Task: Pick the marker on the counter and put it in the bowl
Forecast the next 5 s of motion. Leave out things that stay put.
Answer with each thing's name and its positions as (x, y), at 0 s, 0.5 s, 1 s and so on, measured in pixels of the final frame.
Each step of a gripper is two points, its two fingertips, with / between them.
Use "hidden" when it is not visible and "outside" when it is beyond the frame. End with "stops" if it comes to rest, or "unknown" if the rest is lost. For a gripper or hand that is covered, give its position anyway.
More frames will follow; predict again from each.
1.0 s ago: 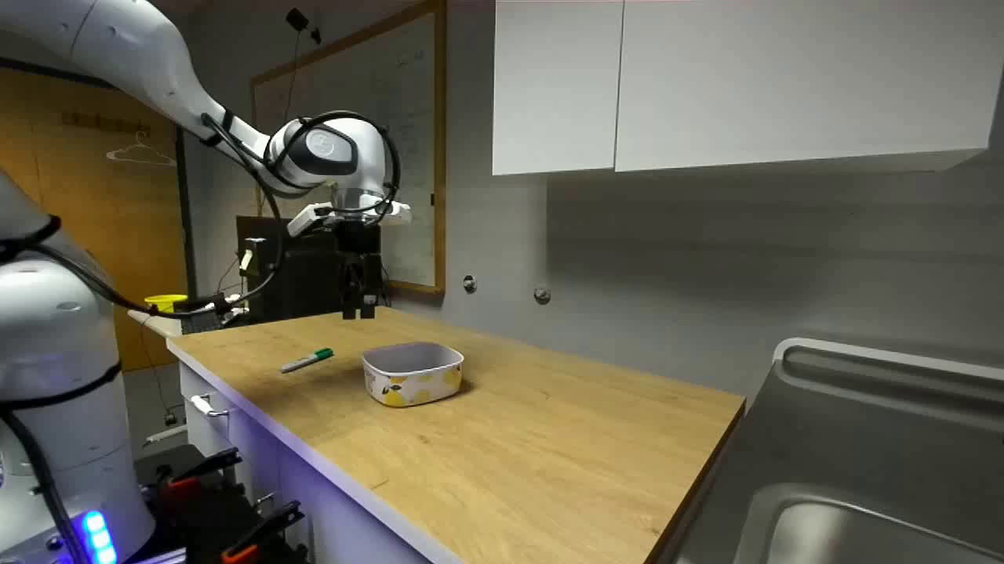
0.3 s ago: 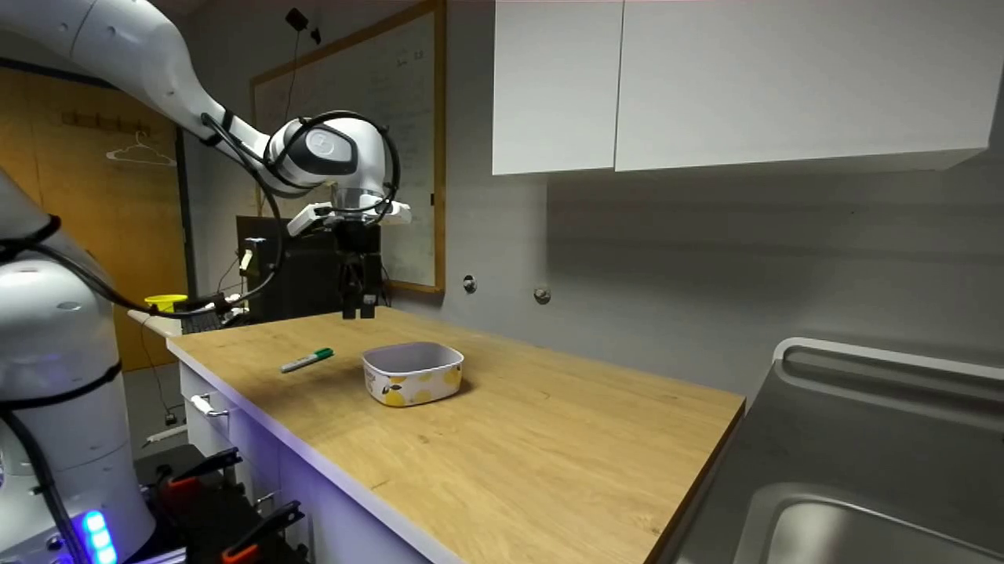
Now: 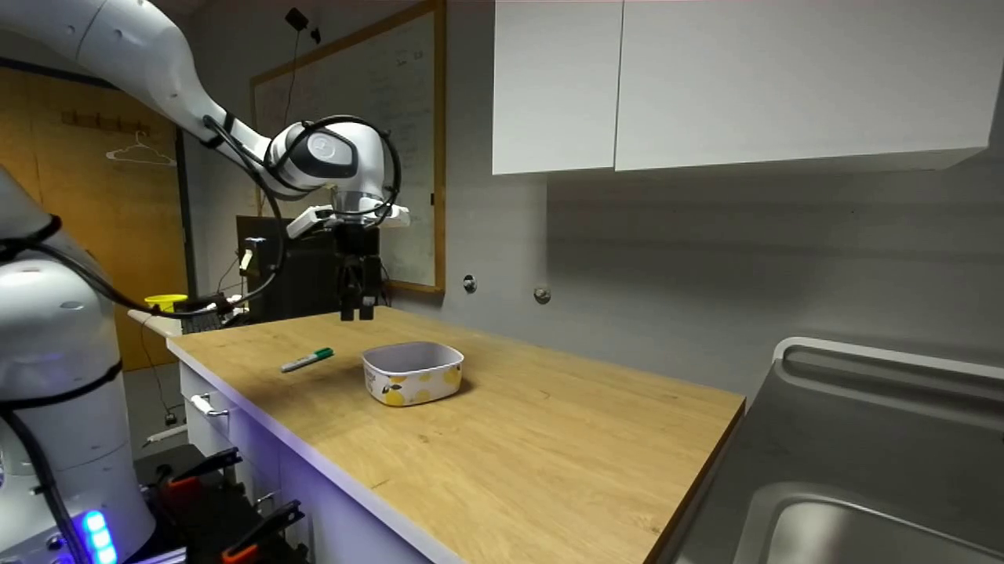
green-capped marker: (308, 360) (308, 360) (308, 360) (308, 360) (308, 360) (309, 360) (318, 358) (322, 357) (326, 357) (341, 356) (355, 356)
gripper: (367, 318)/(349, 320) (352, 330)/(331, 334) (324, 346)/(298, 353) (313, 352)/(284, 359) (308, 352)/(277, 353) (320, 369)/(287, 365) (321, 373)/(305, 370) (318, 372)/(315, 372) (318, 370)/(315, 369) (330, 336)/(326, 335) (342, 318)/(337, 318)

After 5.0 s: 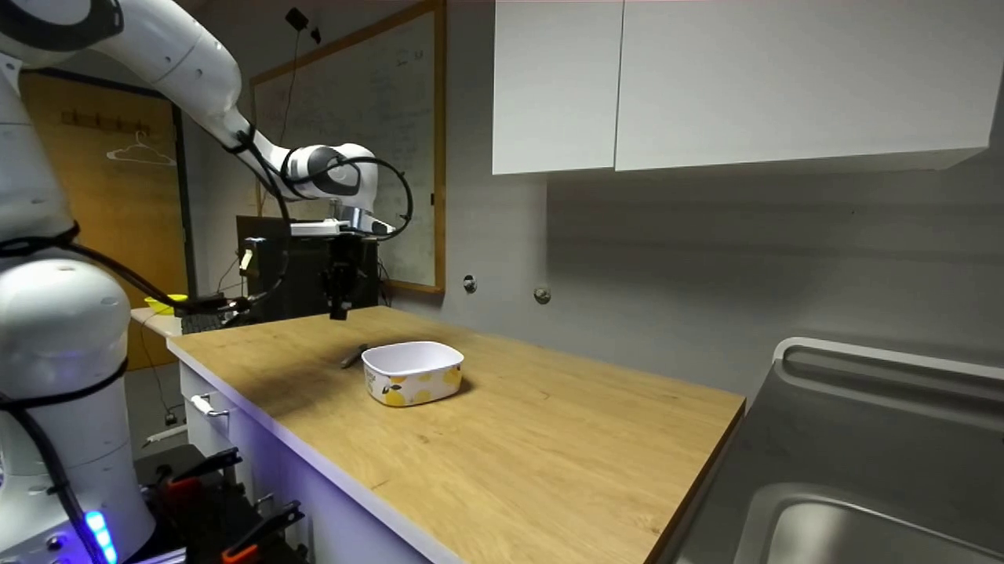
green-capped marker: (355, 356) (355, 356) (355, 356) (355, 356) (355, 356) (356, 355) (358, 354) (361, 353) (362, 335) (374, 312) (386, 327)
gripper: (342, 318)/(337, 318) (336, 334)/(313, 331) (334, 334)/(301, 333) (349, 333)/(315, 334) (371, 343)/(335, 344) (381, 351)/(345, 351) (378, 361)/(356, 361) (369, 363)/(366, 363) (370, 346)/(367, 346) (383, 318)/(380, 318) (404, 327)/(401, 327)

